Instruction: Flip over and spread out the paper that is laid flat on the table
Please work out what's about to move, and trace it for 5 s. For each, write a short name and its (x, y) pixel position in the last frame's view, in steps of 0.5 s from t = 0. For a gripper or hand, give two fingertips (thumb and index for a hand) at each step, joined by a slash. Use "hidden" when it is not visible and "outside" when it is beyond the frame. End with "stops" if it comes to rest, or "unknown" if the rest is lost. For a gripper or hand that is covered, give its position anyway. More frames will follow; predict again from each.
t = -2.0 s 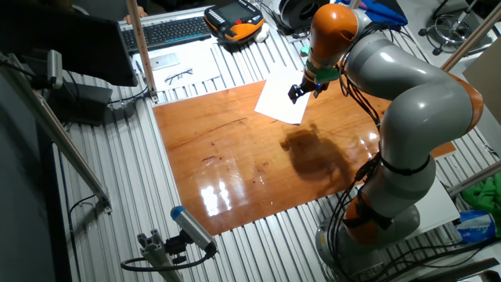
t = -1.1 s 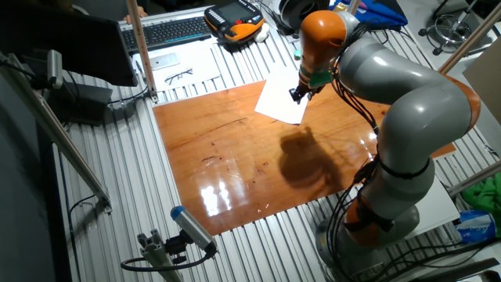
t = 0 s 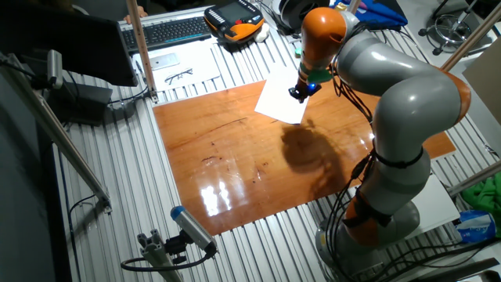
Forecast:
gripper: (300, 102)/(300, 102) (297, 105)/(297, 105) (298, 110)/(298, 110) (301, 115)/(301, 115) (301, 118)/(301, 118) stops

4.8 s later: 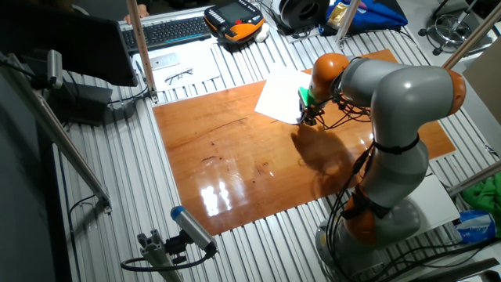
gripper: (301, 120)/(301, 121) (300, 118)/(301, 125) (298, 118)/(300, 127) (298, 120)/(299, 125) (298, 120)/(299, 126) (297, 120)/(299, 126) (297, 122)/(298, 124) (297, 122)/(297, 123) (299, 120)/(299, 120) (304, 116)/(304, 116) (309, 111)/(309, 111)

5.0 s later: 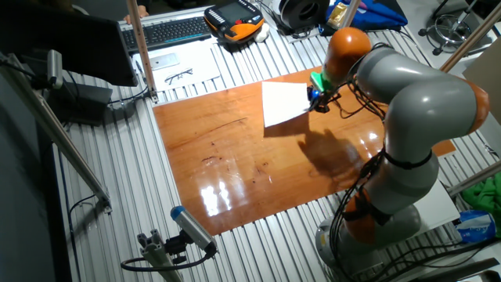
white sheet of paper: (284, 101) (283, 106) (281, 111) (284, 118) (285, 122) (286, 123) (286, 124) (288, 127) (302, 128) (317, 128) (326, 129)
gripper: (309, 111)/(309, 111) (311, 107)/(311, 107) (311, 105)/(311, 105) (315, 107)/(315, 107) (315, 108)/(315, 108) (316, 108)/(316, 108) (315, 108)/(315, 108) (316, 108)/(316, 108) (329, 101)/(329, 101) (340, 99)/(340, 99) (346, 101)/(346, 101)

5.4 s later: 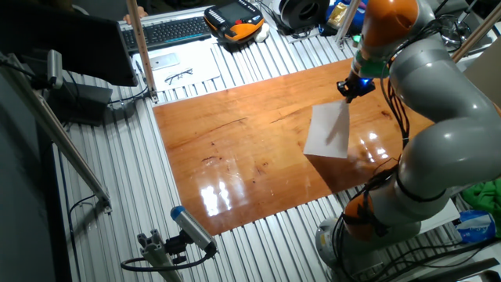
white sheet of paper: (328, 130) (328, 130) (330, 129) (336, 127) (344, 123) (341, 126) (329, 124) (325, 126) (322, 128) (319, 132) (319, 134)
gripper: (346, 101)/(346, 101) (346, 101)/(346, 101) (347, 101)/(347, 101) (351, 99)/(351, 99) (359, 96)/(359, 96) (350, 96)/(350, 96) (342, 98)/(342, 98) (336, 101)/(336, 101) (334, 102)/(334, 102) (328, 107)/(328, 107) (326, 109)/(326, 109)

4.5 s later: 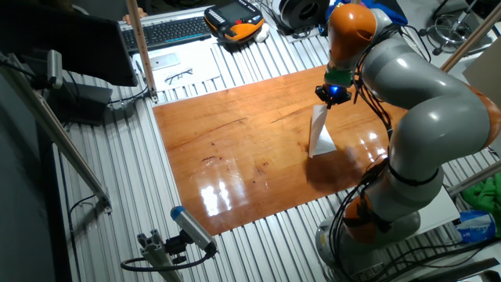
white sheet of paper: (319, 132) (319, 134) (320, 136) (321, 136) (323, 136) (321, 135) (319, 135) (321, 136) (322, 139) (322, 141) (320, 143)
gripper: (328, 107)/(328, 107) (326, 109)/(326, 109) (325, 110)/(325, 110) (325, 110)/(325, 110) (325, 110)/(325, 110) (317, 110)/(317, 110) (308, 112)/(308, 112) (304, 116)/(304, 116) (300, 121)/(300, 121) (297, 126)/(297, 126) (295, 131)/(295, 131)

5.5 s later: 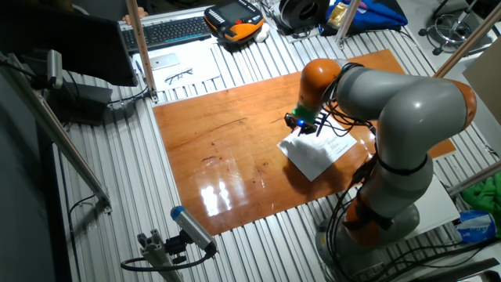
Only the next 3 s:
human hand: (146, 14)/(139, 18) (146, 14)/(139, 18) (146, 14)/(139, 18) (146, 14)/(139, 18) (156, 11)/(149, 15) (166, 8)/(159, 12) (193, 21)/(187, 25)
gripper: (293, 132)/(296, 133) (296, 125)/(304, 127) (309, 118)/(309, 118) (313, 115)/(313, 115) (316, 116)/(316, 116) (318, 117)/(318, 117) (318, 120)/(318, 120)

